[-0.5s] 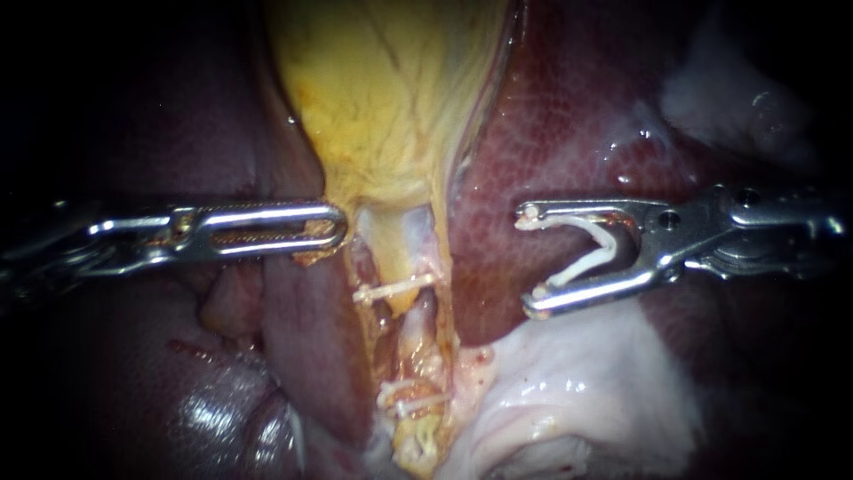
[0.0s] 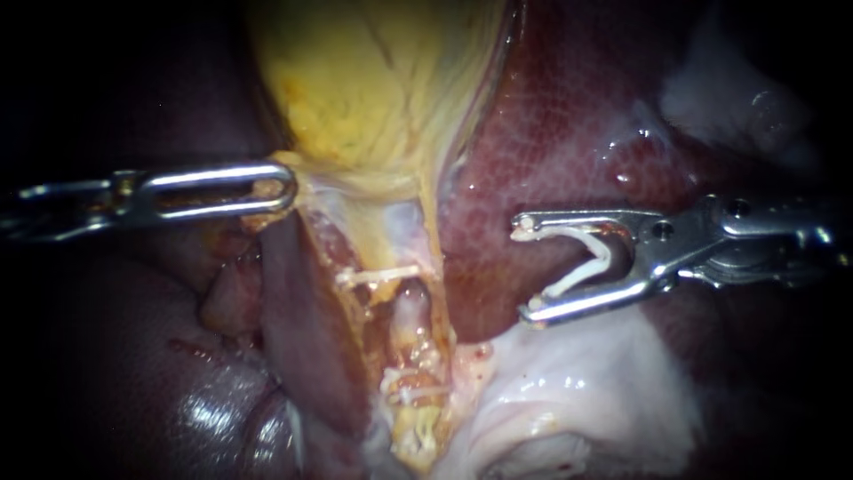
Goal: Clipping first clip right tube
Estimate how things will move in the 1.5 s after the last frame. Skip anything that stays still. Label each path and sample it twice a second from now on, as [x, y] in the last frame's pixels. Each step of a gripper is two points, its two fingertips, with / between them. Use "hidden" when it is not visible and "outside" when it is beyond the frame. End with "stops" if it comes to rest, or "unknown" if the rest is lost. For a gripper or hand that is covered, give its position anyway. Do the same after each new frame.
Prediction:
white surgical clip: [573, 260] [504, 315] [480, 342] [456, 370]
left gripper: [295, 183]/[293, 191] [263, 173]/[261, 181] stops
right gripper: [513, 225]/[521, 315] [458, 288]/[460, 360] [435, 317]/[440, 388] [412, 347]/[420, 417]

